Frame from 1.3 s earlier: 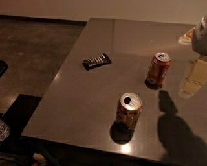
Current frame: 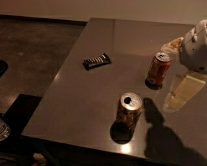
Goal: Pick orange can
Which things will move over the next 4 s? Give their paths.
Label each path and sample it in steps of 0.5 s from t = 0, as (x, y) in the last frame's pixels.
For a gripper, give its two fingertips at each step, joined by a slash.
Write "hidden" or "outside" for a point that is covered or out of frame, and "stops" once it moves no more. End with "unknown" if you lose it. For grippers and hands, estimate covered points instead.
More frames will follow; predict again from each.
orange can: (128, 112) (128, 112) (128, 112) (128, 112) (128, 112) (128, 112) (130, 107) (135, 93) (141, 69)
robot gripper: (162, 49)/(165, 110) (147, 60)/(151, 124) (136, 71)/(140, 136) (132, 77)/(135, 141) (126, 86)/(128, 137) (123, 93)/(124, 125) (125, 89)/(125, 116) (131, 72)/(130, 102) (136, 43)/(136, 78)

